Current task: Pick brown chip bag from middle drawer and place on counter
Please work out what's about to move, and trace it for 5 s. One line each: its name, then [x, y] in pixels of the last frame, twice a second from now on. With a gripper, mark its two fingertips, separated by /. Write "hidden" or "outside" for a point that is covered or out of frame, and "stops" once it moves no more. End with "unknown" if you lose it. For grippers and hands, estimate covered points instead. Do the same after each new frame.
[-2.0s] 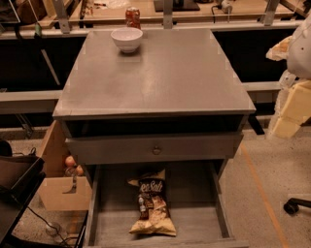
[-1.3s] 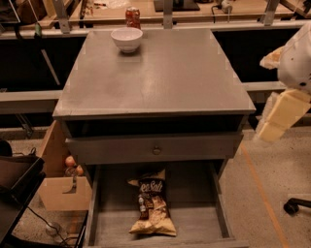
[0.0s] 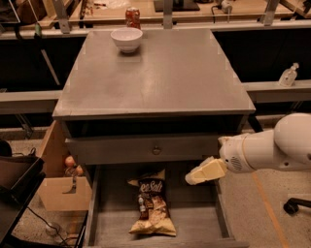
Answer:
robot gripper: [190, 183]/[187, 178] [190, 177]/[186, 172] [188, 184]/[184, 179] [188, 203]/[186, 200] [184, 213]/[183, 211] [179, 214]/[178, 211] [163, 215]/[163, 213] [144, 217]/[143, 215] [133, 217]/[133, 214] [136, 213]/[137, 213] [138, 212]/[139, 213]

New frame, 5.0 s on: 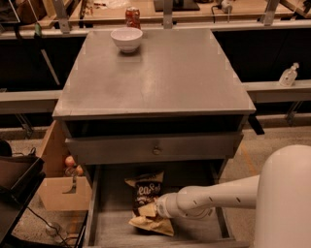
brown chip bag: [149, 203] [148, 204] [150, 206] [160, 206] [168, 204] [180, 182] [190, 166] [191, 157] [193, 150] [197, 134] [203, 104]
robot gripper: [138, 212]/[139, 213] [140, 213]/[140, 213] [141, 214]/[141, 215] [151, 216]/[151, 217] [158, 214]/[158, 215] [168, 190]/[168, 191] [175, 172]/[175, 173] [175, 167]/[175, 168] [177, 161]/[177, 162] [181, 145]/[181, 146] [187, 116]/[187, 116]

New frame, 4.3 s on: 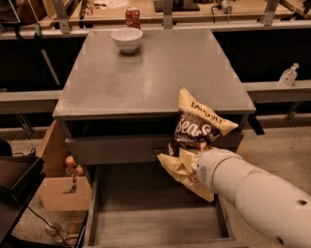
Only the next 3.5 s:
brown chip bag: [195, 143] [201, 114] [206, 85] [201, 62] [171, 55] [161, 48] [156, 53] [155, 59]
robot gripper: [179, 155]/[179, 155] [185, 126]/[185, 126] [191, 97]/[190, 97] [187, 73]/[186, 73] [161, 64]/[161, 63] [152, 58]/[151, 56] [146, 57]/[150, 54] [143, 59]/[151, 55]

